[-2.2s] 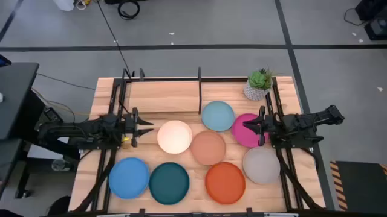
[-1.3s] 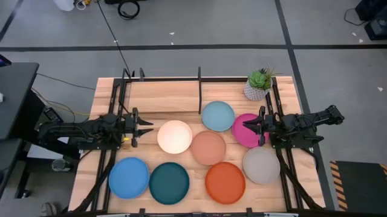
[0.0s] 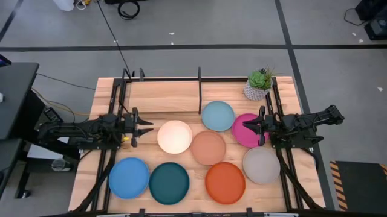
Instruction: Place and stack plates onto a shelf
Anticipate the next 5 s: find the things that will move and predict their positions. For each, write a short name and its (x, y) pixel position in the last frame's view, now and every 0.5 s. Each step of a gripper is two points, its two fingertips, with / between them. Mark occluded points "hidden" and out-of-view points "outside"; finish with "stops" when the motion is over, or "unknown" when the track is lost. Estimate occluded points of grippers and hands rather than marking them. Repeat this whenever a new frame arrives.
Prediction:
light blue plate: (218, 116) (218, 116) (218, 116) (218, 116) (218, 116) (218, 116) (220, 114) (223, 107) (223, 95) (221, 85) (212, 83)
robot's left gripper: (154, 125)/(154, 129) (151, 133)/(149, 137) (153, 129)/(152, 133) (158, 126)/(158, 130) (159, 125)/(159, 129) (159, 121)/(159, 125) stops
robot's right gripper: (242, 124)/(242, 123) (243, 122)/(243, 120) (242, 115)/(243, 113) (229, 121)/(229, 120) (224, 128)/(224, 124) (225, 132)/(224, 126) (225, 129)/(225, 127) (223, 127)/(223, 126) (224, 116)/(224, 116) (223, 102)/(223, 102) (215, 101)/(215, 100)

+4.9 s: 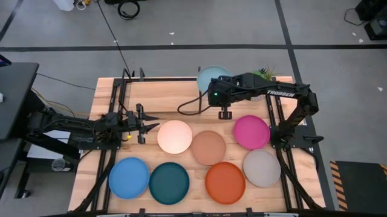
light blue plate: (215, 82) (198, 87) (179, 87) (176, 94) (178, 97) (181, 96) stops
robot's left gripper: (159, 119)/(160, 123) (159, 118)/(159, 123) (159, 119)/(159, 123) (159, 119)/(160, 123) (160, 119)/(160, 124) (160, 117)/(160, 122) (160, 117)/(160, 122) (160, 118)/(161, 123) (160, 119)/(161, 123) (160, 121)/(161, 125) (168, 115)/(168, 119)
robot's right gripper: (217, 101)/(217, 101) (204, 106)/(204, 105) (189, 105)/(188, 104) (185, 109)/(185, 109) (186, 112)/(186, 112) (187, 110)/(187, 109) (188, 112)/(187, 110) (190, 105)/(189, 101) (191, 108)/(190, 104) (204, 119)/(204, 114) (211, 122)/(211, 117)

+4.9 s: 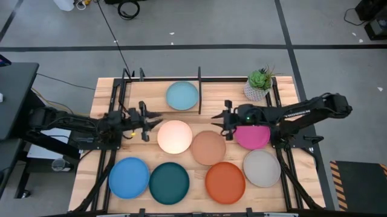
cream plate: (175, 137) (175, 137) (175, 137) (175, 137) (175, 137) (174, 137) (174, 136) (175, 120) (176, 98) (179, 94) (181, 94)
robot's left gripper: (163, 115)/(164, 119) (176, 118)/(177, 122) (181, 132)/(182, 136) (187, 144)/(188, 148) (183, 151)/(185, 154) (181, 151)/(182, 153) (180, 153)/(180, 154) (182, 133)/(182, 133) (178, 109)/(178, 109) stops
robot's right gripper: (211, 123)/(211, 119) (212, 115)/(212, 110) (215, 118)/(215, 114) stops

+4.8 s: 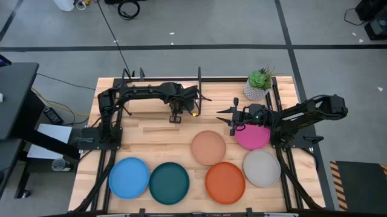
salmon plate: (209, 148) (209, 148) (209, 148) (206, 145) (203, 143) (200, 141) (187, 132) (177, 111) (177, 94) (180, 92) (181, 93)
robot's left gripper: (180, 110)/(180, 110) (178, 106)/(178, 111) (182, 143)/(181, 147) (189, 150)/(188, 155) (194, 152)/(192, 156) (191, 155)/(191, 155) (187, 151)/(187, 151) (175, 126)/(175, 126) (180, 105)/(180, 106) (179, 108)/(179, 109) (182, 111)/(182, 117)

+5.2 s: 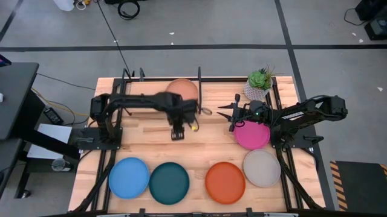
dark teal plate: (169, 183) (169, 183) (169, 183) (169, 183) (167, 172) (160, 141) (157, 126) (152, 116) (147, 108) (145, 101) (147, 98)
robot's left gripper: (180, 129)/(181, 134) (178, 153)/(178, 159) (175, 159)/(175, 164) (172, 162)/(172, 163) (168, 151)/(168, 151) (158, 122)/(158, 122) (152, 109)/(152, 109) (144, 98)/(144, 98) (140, 89)/(140, 89) (140, 85)/(140, 85) (141, 82)/(141, 82)

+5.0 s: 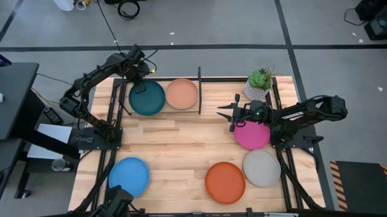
robot's left gripper: (141, 82)/(141, 82) (140, 81)/(140, 81) (139, 78)/(140, 80) (153, 100)/(154, 102) (160, 134)/(160, 137) (162, 153)/(163, 156) (163, 174)/(166, 176) (151, 194)/(154, 195) (154, 194)/(156, 195) (140, 193)/(145, 194) (140, 190)/(146, 193)
robot's right gripper: (216, 112)/(217, 108) (216, 112)/(217, 108) (216, 112)/(217, 108) (216, 112)/(217, 108) (216, 113)/(217, 108) (216, 112)/(217, 108) (216, 117)/(216, 112) (216, 123)/(216, 119) stops

